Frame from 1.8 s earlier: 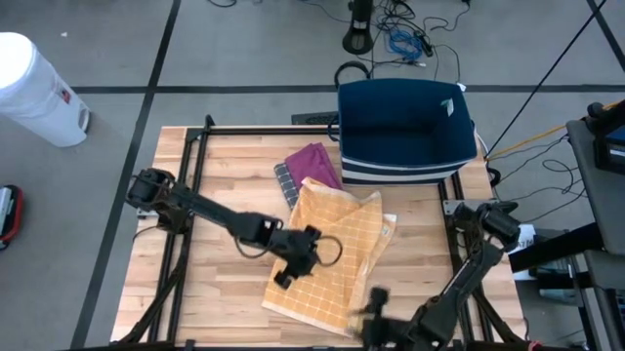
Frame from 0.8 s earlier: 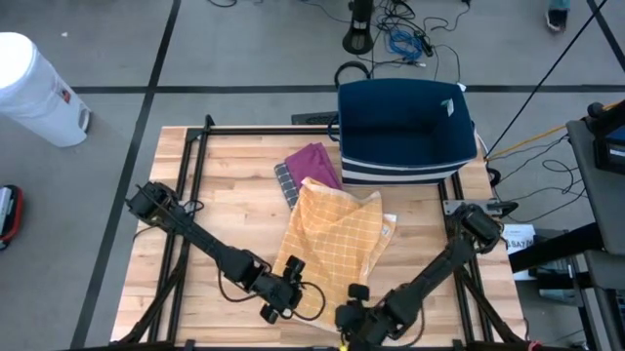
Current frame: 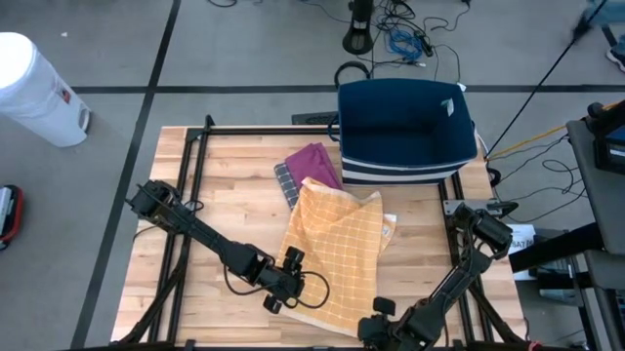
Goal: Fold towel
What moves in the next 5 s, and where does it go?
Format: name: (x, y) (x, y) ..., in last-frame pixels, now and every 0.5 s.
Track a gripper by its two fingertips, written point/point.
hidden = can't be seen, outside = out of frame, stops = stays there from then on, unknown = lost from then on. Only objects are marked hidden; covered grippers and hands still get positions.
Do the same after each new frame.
robot's left gripper: (305, 277)/(299, 291) (306, 277)/(300, 291) (305, 278)/(300, 291) (305, 277)/(300, 291) (305, 277)/(300, 291) (305, 277)/(300, 291) (304, 280)/(298, 294) (301, 283)/(295, 297) (281, 300)/(273, 314) (278, 300)/(271, 314) (280, 294)/(274, 308)
robot's right gripper: (364, 344)/(365, 333) (348, 342)/(348, 320) (326, 342)/(323, 320) (344, 339)/(340, 317) (352, 347)/(351, 325) (364, 342)/(364, 327) (366, 336)/(367, 322) (366, 327)/(367, 319) (365, 320)/(365, 320) stops

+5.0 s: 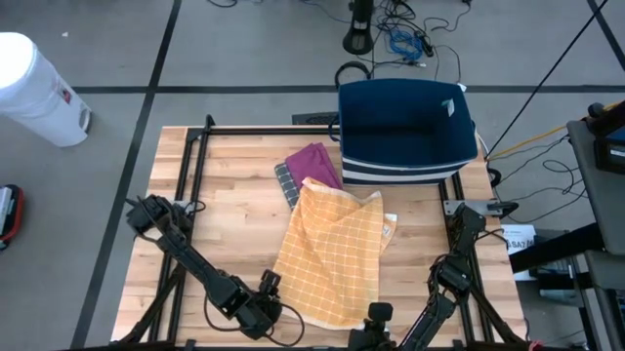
orange checked towel: (332, 258) (332, 257) (332, 251) (322, 245) (309, 246) (309, 256) (319, 250) (304, 293) (308, 265) (312, 236) (305, 263)
robot's left gripper: (280, 294)/(274, 308) (283, 285)/(280, 290) (281, 271)/(281, 271) (276, 239)/(276, 239) (244, 198)/(244, 198) (235, 254)/(235, 255) (258, 214)/(258, 215) (245, 263)/(245, 263) (273, 173)/(273, 173) (266, 208)/(266, 208) (248, 272)/(248, 272)
robot's right gripper: (365, 318)/(365, 318) (364, 320)/(364, 320) (360, 316)/(360, 316) (349, 297)/(349, 297) (375, 248)/(375, 248) (381, 288)/(381, 288) (379, 242)/(379, 242) (372, 286)/(372, 286) (368, 204)/(368, 204) (367, 239)/(367, 239) (354, 317)/(354, 317)

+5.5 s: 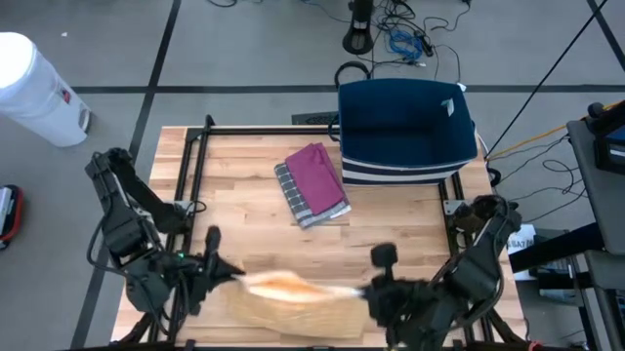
orange checked towel: (296, 303) (303, 226) (312, 176) (311, 206) (308, 230) (309, 245) (313, 259) (319, 274) (319, 275) (317, 280) (316, 282)
robot's left gripper: (246, 277)/(246, 277) (265, 152)/(265, 153) (260, 169)/(260, 170) (259, 216)/(259, 216) (248, 255)/(248, 255) (245, 280)/(245, 280) (258, 300)/(258, 300) (266, 316)/(266, 317) (266, 318)/(264, 321) (271, 315)/(265, 328) (283, 264)/(282, 276)
robot's right gripper: (355, 292)/(355, 292) (368, 167)/(368, 167) (365, 197)/(365, 197) (347, 251)/(347, 251) (347, 286)/(347, 286) (344, 305)/(344, 305) (343, 327)/(343, 327) (351, 344)/(351, 344) (352, 339)/(351, 333) (348, 342)/(345, 323) (320, 278)/(320, 263)

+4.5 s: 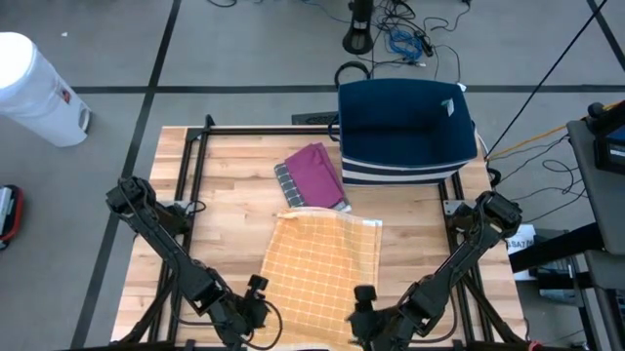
robot's left gripper: (271, 315)/(265, 328) (283, 264)/(282, 276) (283, 255)/(283, 267) (283, 257)/(283, 269) (284, 258)/(284, 271) stops
robot's right gripper: (348, 342)/(345, 323) (320, 278)/(320, 263) (299, 230)/(298, 217) (288, 223)/(286, 211) (285, 222)/(284, 212) (287, 219)/(286, 214) (281, 216)/(281, 215) (281, 220)/(281, 215) (280, 217)/(279, 213) (280, 216)/(280, 214) (279, 206)/(279, 206)

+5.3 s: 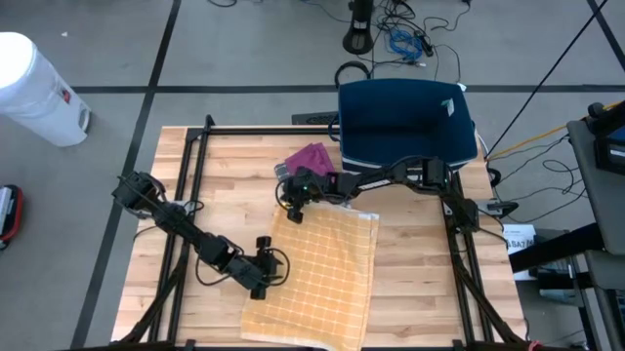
orange checked towel: (312, 277) (312, 277) (312, 277) (312, 277) (312, 277) (312, 277) (314, 278) (317, 253) (319, 222) (324, 246) (324, 275)
robot's left gripper: (284, 265)/(282, 277) (283, 266)/(281, 278) (277, 247)/(279, 259) (263, 235)/(268, 245) (268, 234)/(273, 244) (274, 238)/(277, 247) (277, 246)/(277, 246) (284, 240)/(284, 240) (286, 199)/(286, 199) (269, 256)/(269, 256) (271, 289)/(271, 289)
robot's right gripper: (281, 197)/(281, 197) (280, 198)/(282, 193) (297, 215)/(298, 203) (313, 246)/(312, 233) (336, 268)/(337, 255) (351, 281)/(354, 269) (357, 278)/(357, 277) (365, 253)/(365, 253) (363, 197)/(363, 197) (369, 266)/(369, 266) (363, 312)/(364, 302)

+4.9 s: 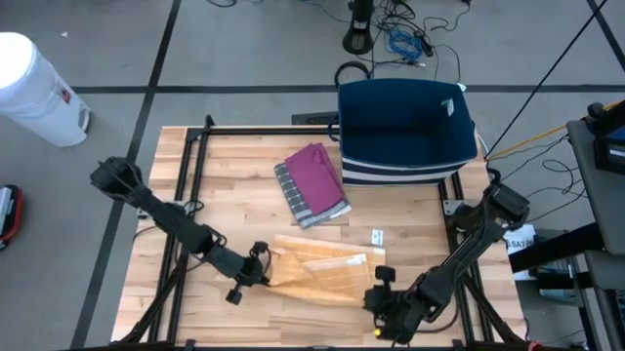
orange checked towel: (325, 273) (319, 283) (315, 288) (314, 288) (314, 288) (314, 288) (319, 292) (327, 296) stops
robot's left gripper: (271, 284)/(271, 284) (265, 308)/(265, 308) (260, 306)/(259, 309) (249, 314)/(243, 326) (247, 312)/(241, 324) (253, 292)/(250, 304) (259, 286)/(256, 298) (264, 270)/(262, 283) (269, 272)/(268, 283) (271, 276)/(271, 285) (270, 276)/(270, 277)
robot's right gripper: (363, 305)/(364, 299) (360, 328)/(359, 311) (349, 278)/(352, 263) (346, 282)/(347, 268) (324, 280)/(324, 266) (312, 287)/(310, 273) (339, 314)/(337, 301) (353, 315)/(351, 305) stops

